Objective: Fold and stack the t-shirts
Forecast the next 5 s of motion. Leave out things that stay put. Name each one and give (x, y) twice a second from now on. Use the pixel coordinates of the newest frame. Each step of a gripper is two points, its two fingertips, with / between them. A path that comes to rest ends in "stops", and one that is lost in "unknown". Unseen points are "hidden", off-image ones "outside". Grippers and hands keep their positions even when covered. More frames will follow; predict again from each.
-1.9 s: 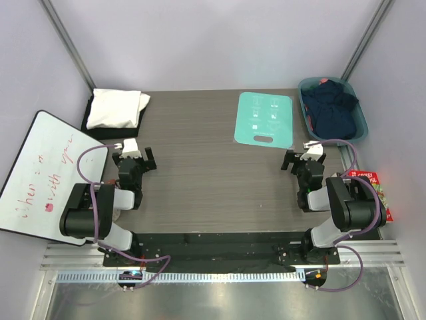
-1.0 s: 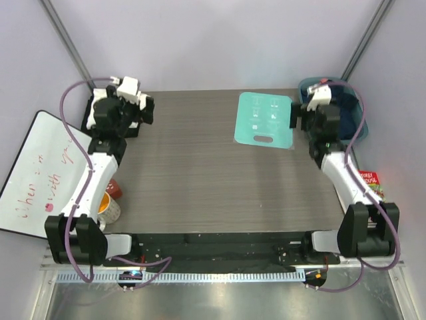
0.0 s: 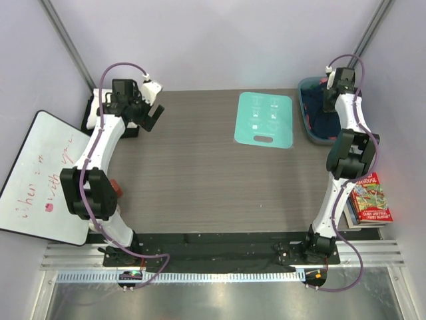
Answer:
navy blue t-shirt: (329, 110) (313, 84) (273, 79) (250, 139) (240, 167) (240, 167) (240, 167) (240, 167) (240, 166) (240, 163) (235, 152)
robot's left gripper: (136, 110)/(154, 123) (141, 115)/(159, 129) (144, 114)/(162, 127) (150, 113)/(167, 128) (184, 158)/(187, 177) (182, 170)/(183, 189) (171, 162)/(178, 181) (178, 168)/(184, 185) (185, 175)/(185, 175) (181, 159)/(181, 159) (166, 124)/(166, 124)
robot's right gripper: (328, 110)/(328, 110) (331, 48)/(331, 48) (307, 38)/(309, 36) (284, 115)/(303, 99) (243, 171)/(247, 153) (251, 199)/(248, 182) (250, 205)/(244, 188) (245, 204)/(240, 193) (241, 194)/(241, 194) (246, 172)/(246, 172) (265, 134)/(265, 134)

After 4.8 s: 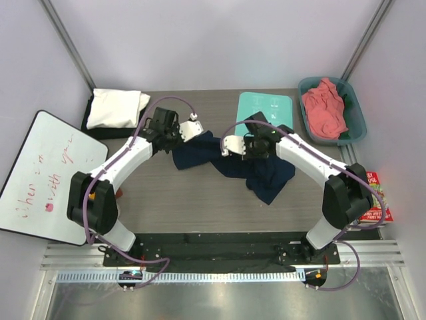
navy blue t-shirt: (240, 160) (229, 141) (219, 118) (224, 82) (252, 97) (273, 137) stops
robot's left gripper: (173, 142)/(173, 142) (164, 103)/(164, 103) (155, 69)/(155, 69) (137, 11)/(137, 11) (132, 85)/(132, 85) (157, 130)/(158, 131) (203, 134)/(204, 146) (241, 122)/(243, 138) (249, 139)/(249, 154) (251, 150)/(251, 157) (245, 140)/(245, 140)
robot's right gripper: (257, 152)/(257, 152) (269, 119)/(269, 119) (272, 77)/(272, 77) (283, 10)/(283, 10) (289, 94)/(289, 94) (288, 177)/(284, 158) (279, 152)/(279, 137) (287, 150)/(291, 136) (292, 146)/(297, 132) (292, 145)/(297, 133) (290, 149)/(294, 136)

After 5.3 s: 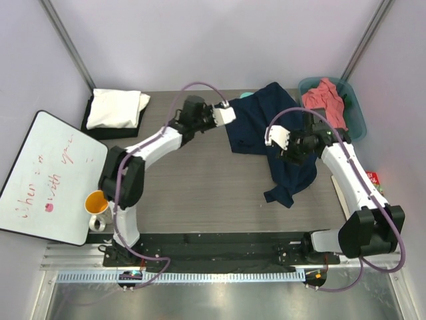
navy blue t-shirt: (273, 139) (273, 139) (273, 139) (273, 139) (273, 139) (272, 139) (270, 139) (261, 138) (247, 141) stops
robot's left gripper: (215, 118)/(215, 118) (221, 119)/(226, 140) (241, 124)/(245, 142) (246, 133)/(248, 151) (245, 139)/(246, 148) (246, 146)/(246, 146) (220, 118)/(220, 118) (184, 122)/(184, 122) (162, 112)/(162, 112) (169, 109)/(169, 109) (171, 110)/(171, 110)
robot's right gripper: (287, 160)/(290, 146) (286, 159)/(288, 146) (288, 158)/(291, 145) (289, 156)/(291, 143) (289, 151)/(292, 141) (289, 149)/(292, 139) (290, 171)/(290, 156) (281, 183)/(277, 170) (267, 195)/(260, 183) (268, 213)/(260, 203) (261, 214)/(257, 206)

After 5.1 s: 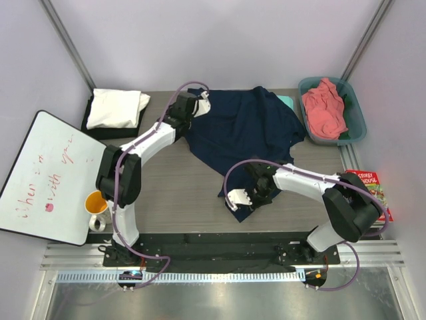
navy blue t-shirt: (244, 140) (245, 137) (246, 135) (246, 135) (246, 135) (246, 135) (246, 135) (246, 131) (243, 125) (237, 119) (232, 112)
robot's left gripper: (170, 111)/(170, 111) (165, 114)/(165, 114) (165, 114)/(165, 114) (165, 111)/(165, 111) (165, 109)/(165, 109) (166, 108)/(166, 108) (167, 108)/(167, 108) (167, 108)/(167, 108) (158, 81)/(158, 81) (129, 40)/(129, 40) (124, 95)/(124, 95)
robot's right gripper: (257, 206)/(257, 206) (274, 185)/(274, 185) (283, 176)/(279, 168) (291, 216)/(285, 206) (283, 206)/(278, 195) (279, 202)/(275, 192) (278, 201)/(275, 191) (277, 184)/(277, 184) (276, 119)/(276, 119) (306, 49)/(306, 49) (352, 36)/(352, 36)

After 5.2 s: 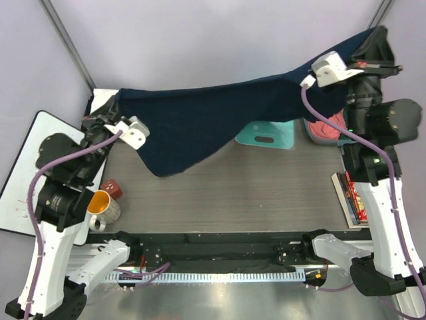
navy blue t-shirt: (230, 110) (226, 124) (221, 139) (220, 37) (222, 99) (223, 163) (223, 168) (223, 164) (223, 160) stops
robot's left gripper: (119, 95)/(119, 95) (116, 60)/(116, 60) (143, 52)/(143, 52) outside (147, 130)/(147, 130) (155, 175)/(155, 175) (152, 191)/(152, 191) (147, 185)/(147, 185) (141, 184)/(141, 184) (139, 181)/(139, 181) (140, 176)/(140, 176)
robot's right gripper: (381, 24)/(381, 24) outside (307, 28)/(307, 28) outside (298, 134)/(298, 134) (296, 200)/(296, 200) (297, 195)/(297, 195) (292, 171)/(292, 171) (289, 154)/(289, 154) (286, 146)/(286, 146) (283, 140)/(283, 140)

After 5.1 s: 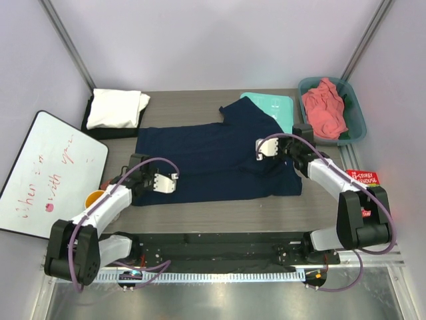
robot's left gripper: (140, 175)/(140, 175) (133, 157)/(134, 174) (141, 168)/(139, 182) (146, 185)/(141, 197) (145, 189)/(141, 200) (139, 193)/(135, 202) (139, 184)/(134, 195) (147, 158)/(143, 174) (147, 155)/(144, 171) stops
robot's right gripper: (282, 138)/(282, 138) (288, 138)/(292, 123) (291, 183)/(290, 171) (291, 198)/(288, 185) (288, 197)/(286, 189) (296, 197)/(295, 190) (297, 194)/(296, 183) (273, 168)/(272, 158) (260, 162)/(258, 154) (260, 165)/(258, 158) (260, 168)/(258, 161)

